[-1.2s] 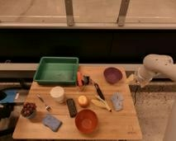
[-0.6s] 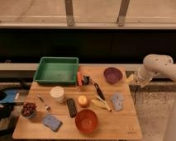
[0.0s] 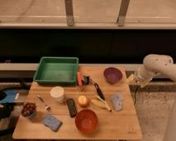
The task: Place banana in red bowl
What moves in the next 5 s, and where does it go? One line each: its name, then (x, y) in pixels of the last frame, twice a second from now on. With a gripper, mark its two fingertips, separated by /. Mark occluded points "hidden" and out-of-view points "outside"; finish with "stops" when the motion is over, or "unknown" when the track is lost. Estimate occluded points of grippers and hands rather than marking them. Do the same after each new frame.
yellow banana: (101, 104) (101, 104) (101, 104) (101, 104) (101, 104) (101, 104) (101, 104) (101, 104) (101, 104) (100, 103) (97, 102)
robot's right gripper: (128, 82)/(143, 86) (128, 82)/(143, 86) (121, 82)/(135, 84) (108, 86)/(122, 85) (104, 91)/(117, 89) (101, 93)/(115, 90) (96, 98)/(109, 94) (98, 102)/(111, 99) (96, 105)/(109, 102) (100, 105)/(104, 104) (103, 101)/(104, 101)

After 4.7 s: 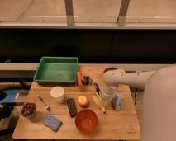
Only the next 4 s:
yellow banana: (99, 103) (96, 102) (92, 101) (89, 101) (85, 108) (85, 111) (86, 114) (88, 116) (90, 115)
red bowl: (87, 121) (87, 121) (87, 121) (87, 121) (87, 121) (87, 121) (87, 121) (88, 121) (90, 119)
robot's right gripper: (102, 104)/(103, 104) (104, 98)/(105, 97) (99, 96)/(100, 96) (92, 103)/(93, 103) (89, 109)/(90, 109) (89, 118)/(92, 116) (86, 120)/(97, 115) (85, 120)/(98, 114) (90, 111)/(104, 106)

